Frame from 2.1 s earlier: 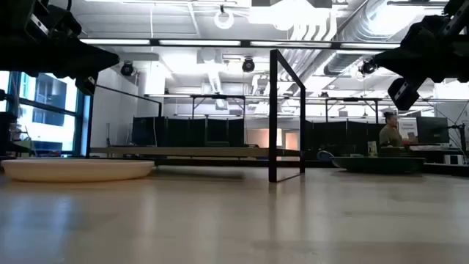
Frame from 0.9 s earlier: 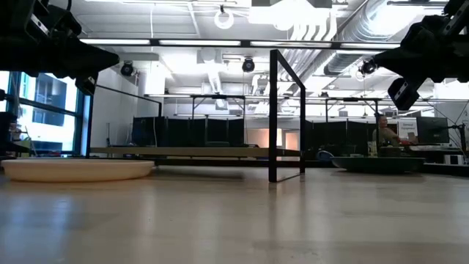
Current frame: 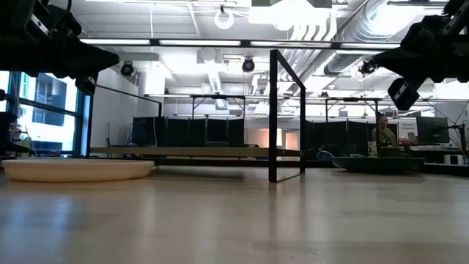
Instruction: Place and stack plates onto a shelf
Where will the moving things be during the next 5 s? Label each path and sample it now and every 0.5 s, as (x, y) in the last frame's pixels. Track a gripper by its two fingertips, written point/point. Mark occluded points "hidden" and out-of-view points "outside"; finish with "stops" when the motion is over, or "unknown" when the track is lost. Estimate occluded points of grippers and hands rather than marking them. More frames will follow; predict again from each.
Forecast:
dark green plate: (378, 164) (378, 164) (378, 164) (378, 164) (378, 164) (378, 164) (378, 164) (378, 164) (368, 158) (324, 125) (280, 101)
robot's right gripper: (376, 62)/(376, 62) (376, 62)/(376, 62) (376, 62)/(375, 62) (372, 60)/(372, 60) (361, 40)/(361, 40) (358, 89)/(369, 100) (392, 143)/(417, 152) (399, 158)/(421, 167) (399, 170)/(405, 172) (364, 123)/(364, 123) (301, 98)/(301, 98)

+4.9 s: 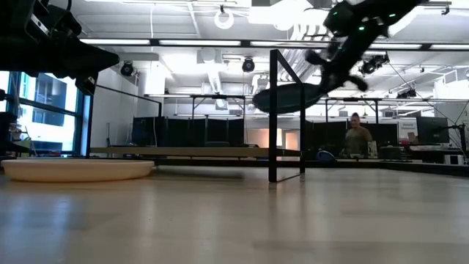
dark green plate: (289, 98) (244, 114) (245, 131) (247, 134) (247, 136) (247, 136) (247, 136) (247, 136) (243, 136) stops
robot's right gripper: (314, 96)/(314, 96) (264, 112)/(264, 112) (257, 129)/(257, 129) (261, 133)/(261, 133) (261, 132)/(264, 136) (256, 128)/(260, 131) (270, 143)/(270, 143) (267, 141)/(267, 142) (264, 140)/(264, 140) (264, 130)/(264, 130) (291, 69)/(291, 69)

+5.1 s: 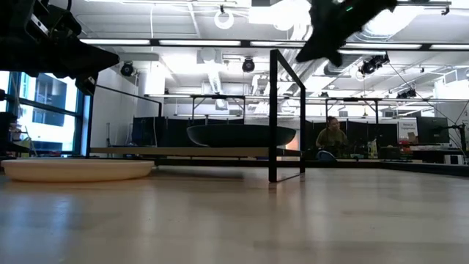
beige plate: (78, 169) (78, 169) (78, 169) (78, 169) (78, 169) (78, 169) (76, 170) (68, 168) (77, 146) (131, 89) (154, 111)
robot's left gripper: (121, 59)/(121, 59) (121, 59)/(121, 59) outside outside (34, 35)/(37, 6) outside/(14, 131) outside/(19, 162) outside (23, 144)/(23, 144) (91, 99)/(91, 99) (113, 117)/(113, 117)
robot's right gripper: (298, 61)/(298, 61) (318, 22)/(318, 22) (317, 22)/(317, 22) (316, 22)/(316, 22) (316, 22)/(316, 22) (317, 22)/(317, 22) (317, 22)/(317, 22) (317, 22)/(317, 22) (317, 27)/(317, 27) stops

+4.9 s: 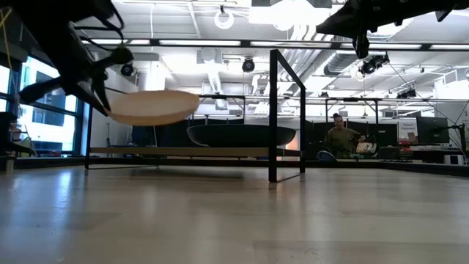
dark green plate: (241, 136) (243, 136) (252, 135) (253, 135) (253, 135) (254, 135) (254, 135) (246, 136) (242, 136) stops
beige plate: (153, 108) (158, 128) (164, 137) (165, 139) (165, 140) (166, 142) (166, 142) (162, 142) (158, 142) stops
robot's left gripper: (112, 113)/(112, 113) (122, 129)/(122, 129) (122, 131)/(125, 130) (133, 106)/(141, 100) outside outside stops
robot's right gripper: (317, 30)/(317, 30) (317, 31)/(317, 31) (317, 31)/(317, 31) (319, 25)/(319, 25) (355, 66)/(355, 66) (333, 114)/(333, 114) (313, 136)/(313, 136) (302, 135)/(302, 135) (297, 133)/(297, 133) stops

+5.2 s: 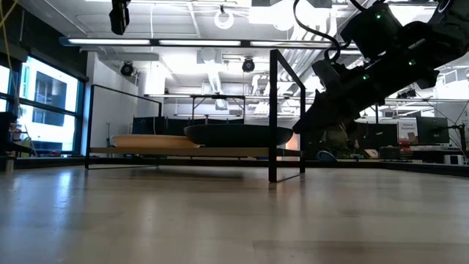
robot's right gripper: (294, 131)/(294, 131) (294, 131)/(294, 131) (295, 131)/(295, 131) (324, 55)/(324, 55) outside outside outside/(386, 22) outside outside outside outside

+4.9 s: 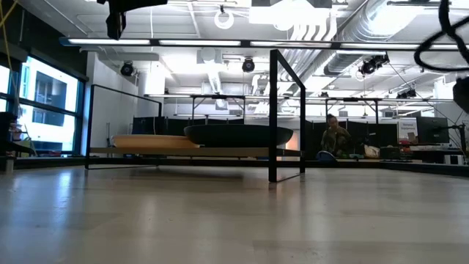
dark grey plate: hidden (435, 26) (369, 117) (327, 113) (295, 107) (268, 104) (253, 116) (240, 130) stops
robot's right gripper: outside outside (409, 113)/(409, 113) (366, 110)/(366, 110) (324, 117)/(324, 117) (312, 112)/(312, 112) (303, 103)/(309, 110) (293, 91)/(305, 106) (354, 78)/(363, 92) outside/(325, 12) outside/(323, 10)

